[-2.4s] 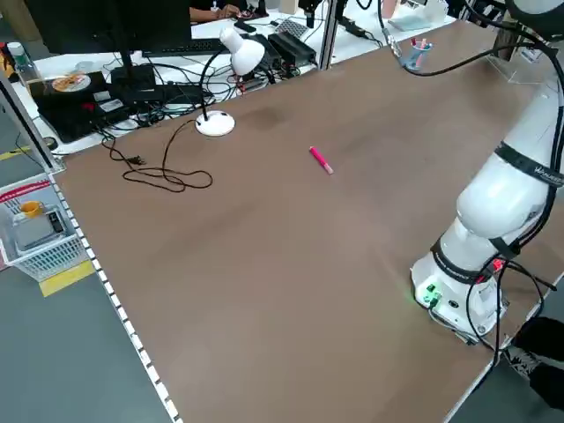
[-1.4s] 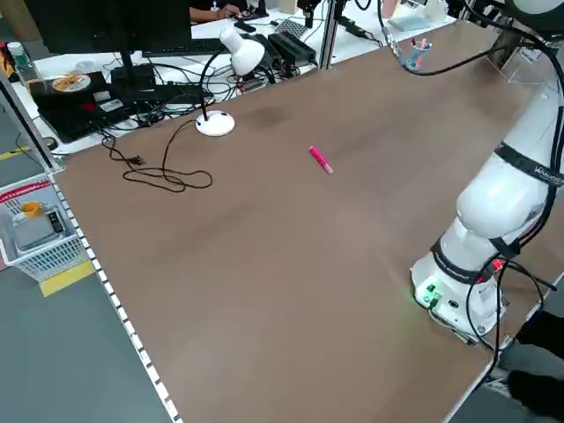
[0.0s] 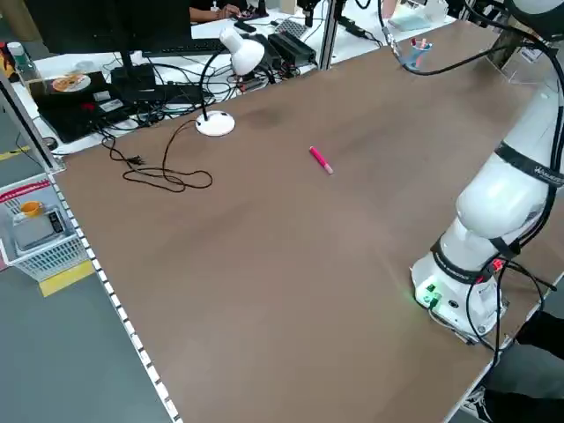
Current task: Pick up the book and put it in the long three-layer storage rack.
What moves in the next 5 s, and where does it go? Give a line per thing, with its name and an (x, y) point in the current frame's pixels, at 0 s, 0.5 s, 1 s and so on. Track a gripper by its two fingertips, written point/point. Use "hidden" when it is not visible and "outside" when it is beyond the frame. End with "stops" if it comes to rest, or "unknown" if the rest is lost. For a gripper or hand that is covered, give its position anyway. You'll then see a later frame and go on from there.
black robot gripper: (309, 27)/(337, 19) (305, 24)/(334, 17) (302, 21)/(330, 14) (298, 18)/(326, 11) (296, 19)/(324, 12) stops

